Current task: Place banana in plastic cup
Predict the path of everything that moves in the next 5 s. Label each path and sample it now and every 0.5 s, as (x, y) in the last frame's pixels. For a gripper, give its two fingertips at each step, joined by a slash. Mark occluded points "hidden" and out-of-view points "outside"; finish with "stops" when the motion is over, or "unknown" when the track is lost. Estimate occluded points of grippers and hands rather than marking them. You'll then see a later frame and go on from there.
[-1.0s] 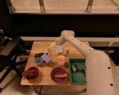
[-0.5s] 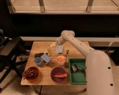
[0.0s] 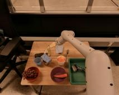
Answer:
peeled banana: (49, 51) (49, 51) (49, 51) (49, 51) (49, 51) (49, 51) (49, 51) (46, 49) (43, 46) (40, 48) (39, 50)
robot's right gripper: (51, 46)/(60, 44) (51, 46)/(60, 44) (51, 46)/(60, 44) (51, 47)/(60, 44) (47, 48)/(55, 46) (45, 49)/(53, 47) (46, 49)/(52, 48) (49, 48)/(50, 48) (47, 43)/(48, 43) (44, 45)/(44, 45) (44, 46)/(44, 46)

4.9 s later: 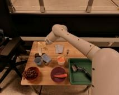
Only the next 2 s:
peeled banana: (40, 49) (36, 53) (33, 58) (35, 59) (37, 60)
robot's right gripper: (43, 46)/(44, 46) (40, 49)/(40, 49) (37, 55)/(37, 55) (37, 59)/(41, 57) (37, 59)/(45, 56)

